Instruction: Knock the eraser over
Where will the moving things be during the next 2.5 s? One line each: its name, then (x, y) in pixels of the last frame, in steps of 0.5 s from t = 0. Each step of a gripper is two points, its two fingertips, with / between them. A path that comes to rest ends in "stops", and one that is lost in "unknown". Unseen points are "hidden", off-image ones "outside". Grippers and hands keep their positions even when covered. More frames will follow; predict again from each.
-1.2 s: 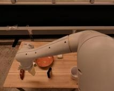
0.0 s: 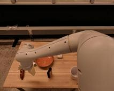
black eraser: (50, 73) (50, 73) (50, 73) (52, 75) (55, 77) (58, 78)
robot gripper: (34, 75)/(19, 69) (35, 75)/(20, 69) (36, 75)/(22, 69) (42, 75)/(28, 69) (48, 75)/(35, 68) (53, 74)/(41, 68)

